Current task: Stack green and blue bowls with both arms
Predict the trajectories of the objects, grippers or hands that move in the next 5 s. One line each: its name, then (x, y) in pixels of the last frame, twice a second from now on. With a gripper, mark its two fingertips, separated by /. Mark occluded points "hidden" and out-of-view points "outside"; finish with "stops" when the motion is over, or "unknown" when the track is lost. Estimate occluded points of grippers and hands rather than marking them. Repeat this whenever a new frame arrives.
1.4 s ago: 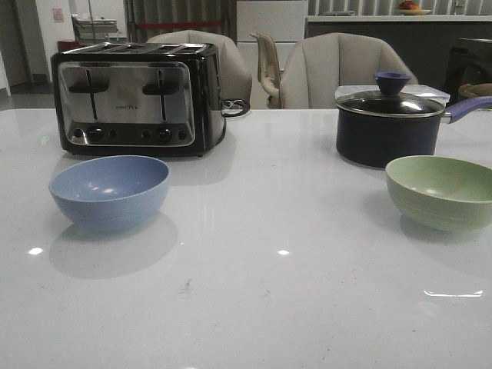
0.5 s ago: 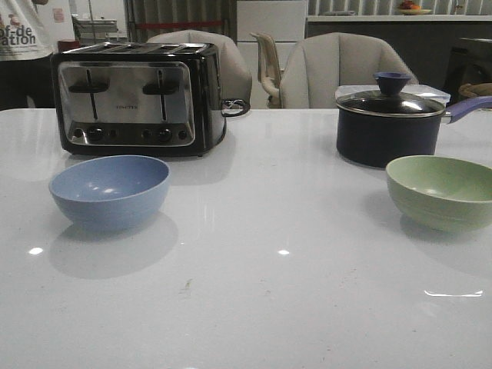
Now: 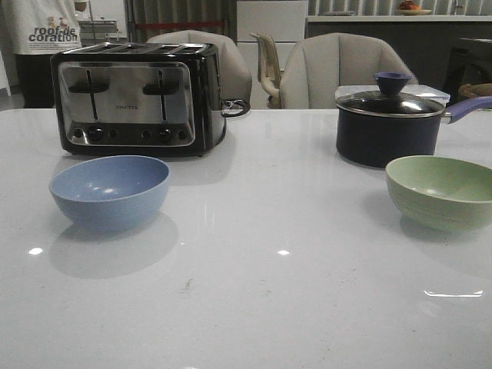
green bowl: (446, 193) (446, 193) (446, 193) (446, 193) (446, 193) (446, 193) (443, 190) (397, 125) (264, 186) (248, 228) (248, 228)
robot's right gripper: outside outside outside outside outside (481, 202)/outside outside (452, 123)/(470, 124) (305, 184)/(321, 186) (286, 229)/(320, 232) (302, 115)/(340, 117)

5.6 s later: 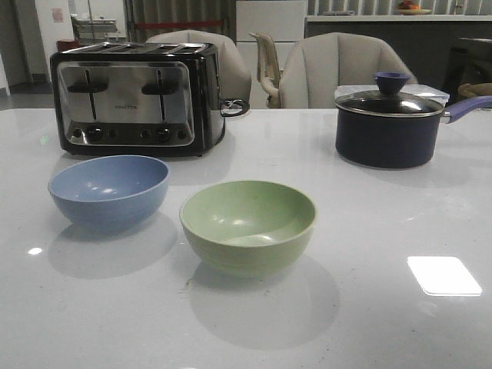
blue bowl: (109, 193) (109, 193) (109, 193) (109, 193) (109, 192) (110, 154) (122, 87) (218, 143) (249, 189) (246, 203) (246, 203)
robot's left gripper: outside outside outside/(20, 149) (47, 184)/(93, 190) (64, 194)/(82, 197) (55, 161)/(66, 162) (88, 77)/(97, 76) (213, 120)/(222, 120) (207, 180)/(216, 182) (199, 174)/(227, 182) (158, 2)/outside

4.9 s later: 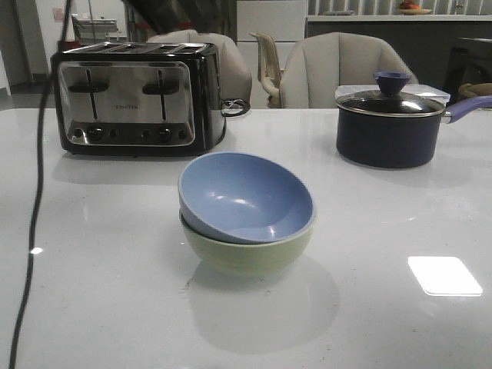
robot's left gripper: (177, 41)/(208, 40) outside outside outside outside outside outside outside outside outside outside

